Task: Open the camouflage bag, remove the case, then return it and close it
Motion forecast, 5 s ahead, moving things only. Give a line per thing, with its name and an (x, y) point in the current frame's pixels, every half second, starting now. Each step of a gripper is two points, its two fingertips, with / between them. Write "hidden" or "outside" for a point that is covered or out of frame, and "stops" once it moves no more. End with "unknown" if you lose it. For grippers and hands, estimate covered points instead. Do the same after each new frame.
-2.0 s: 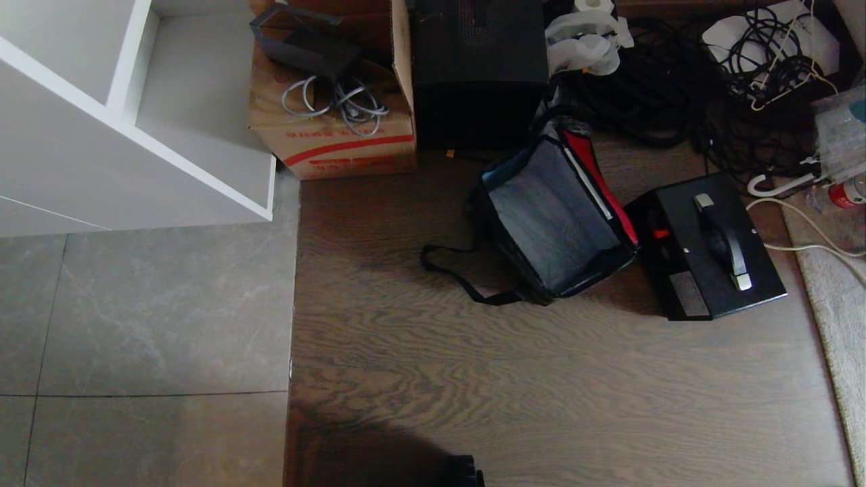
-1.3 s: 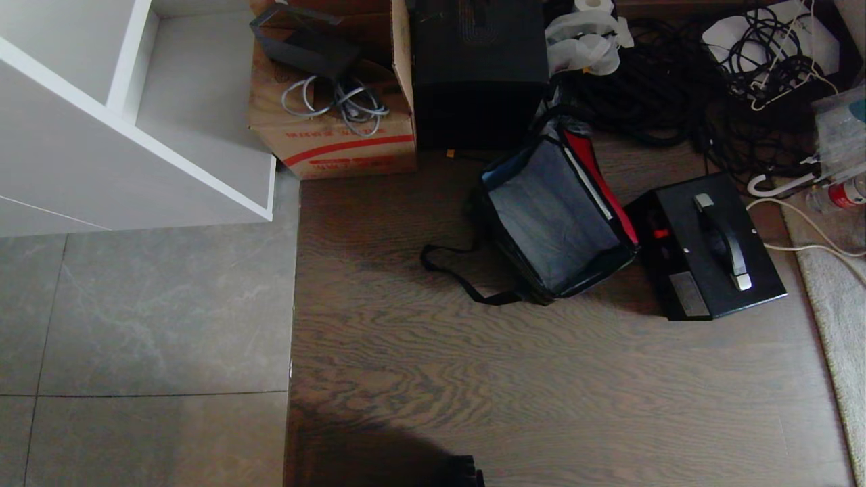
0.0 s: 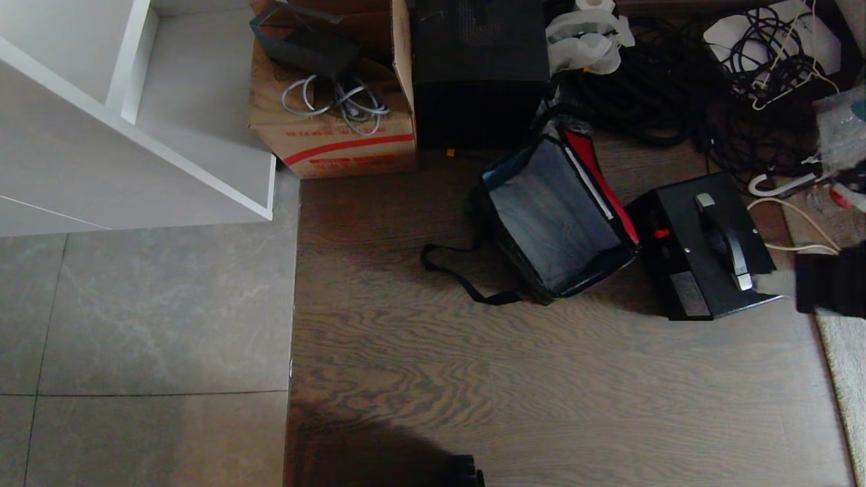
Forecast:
black case with handle: (704, 246) (704, 246) (704, 246) (704, 246) (704, 246) (704, 246) (704, 246) (704, 246) (705, 246) (713, 245) (740, 237)
robot's right gripper: (757, 265)/(767, 266) (657, 237)/(699, 230) (708, 226)/(773, 204) (709, 235)/(777, 217) (705, 229)/(770, 213) (727, 222)/(791, 205) (746, 214)/(810, 196) (754, 216)/(817, 198) (762, 229)/(791, 220) (778, 221)/(785, 219) (818, 195)/(826, 193)

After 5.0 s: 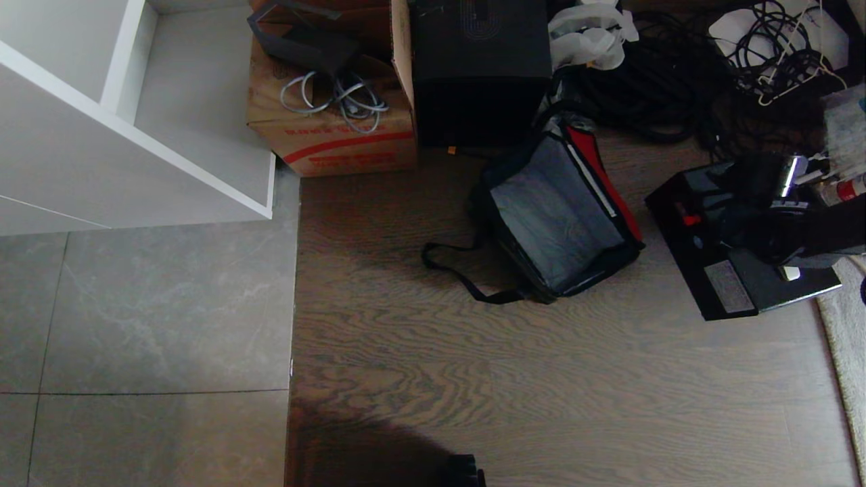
black case with handle: (740, 237) (753, 186) (694, 157) (636, 161) (601, 192) (590, 199) (582, 201) (578, 201) (578, 198) stops
robot's right gripper: (818, 195)/(826, 193) (860, 138)/outside (783, 96)/(794, 90) (693, 88)/(703, 81) (641, 124)/(650, 118) (627, 139)/(636, 133) (610, 142)/(619, 137) (616, 141)/(625, 136) (616, 136)/(625, 131) stops

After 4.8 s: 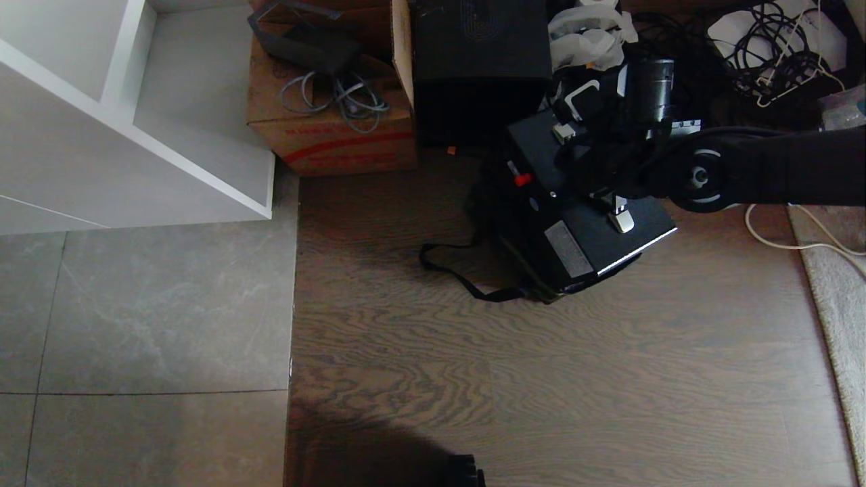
black case with handle: (579, 193) (583, 195) (586, 199) (588, 202) (582, 208) (573, 214) (567, 221) (558, 232) (551, 241) stops
camouflage bag with red lid lining: (553, 216) (553, 216) (553, 216) (555, 218) (555, 219) (553, 221) (552, 223) (550, 230) (547, 237) stops
robot's right gripper: (609, 132)/(619, 128) (612, 134)/(622, 129) (615, 139)/(624, 134) (617, 142)/(626, 138) (610, 146)/(619, 141) (599, 154)/(607, 150) (591, 163)/(599, 159) (579, 179)/(586, 175) (567, 193)/(574, 189) (557, 208)/(570, 199) (541, 259)/(572, 234)

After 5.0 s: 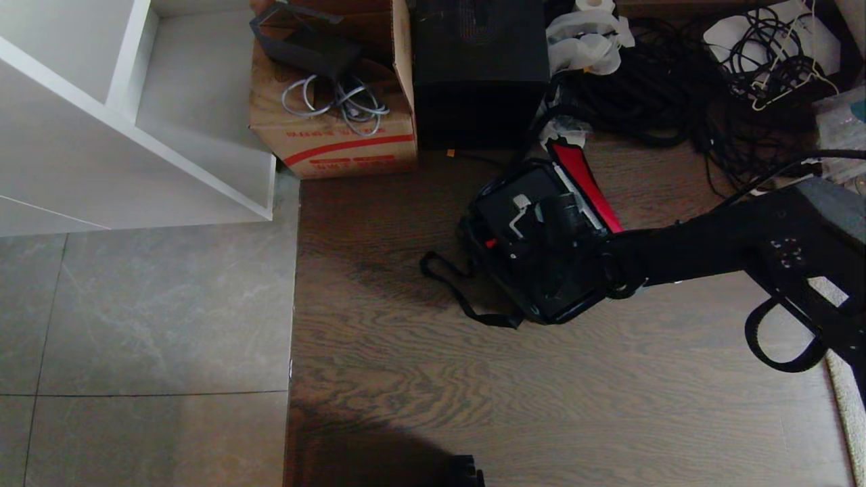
camouflage bag with red lid lining: (545, 239) (545, 239) (545, 239) (545, 239) (545, 239) (545, 239) (545, 239) (545, 239) (545, 239) (544, 243) (540, 257)
robot's right gripper: (541, 259)/(572, 234) (559, 263)/(587, 239) (704, 281)/(706, 280) outside outside outside outside stops

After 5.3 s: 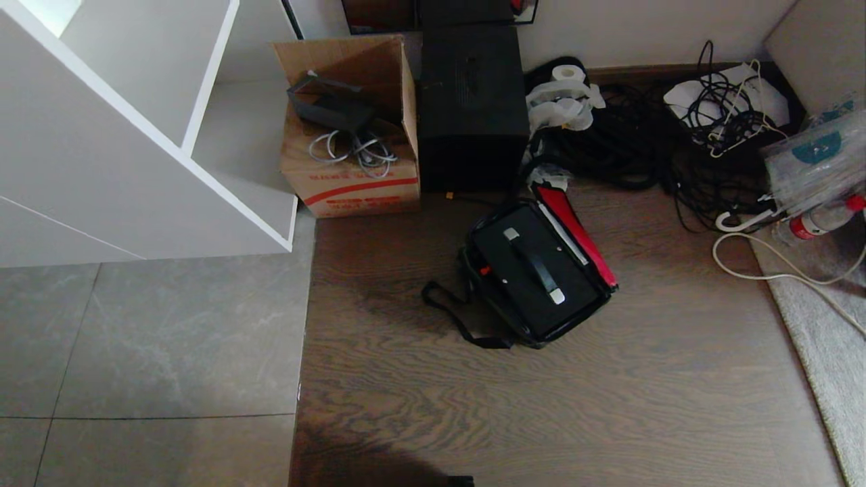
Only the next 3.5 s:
black case with handle: (534, 273) (528, 291) (524, 308) (520, 327) (518, 346) (517, 365) (515, 386) (514, 402)
camouflage bag with red lid lining: (536, 271) (530, 291) (526, 310) (522, 331) (521, 352) (519, 374) (518, 395) (518, 411)

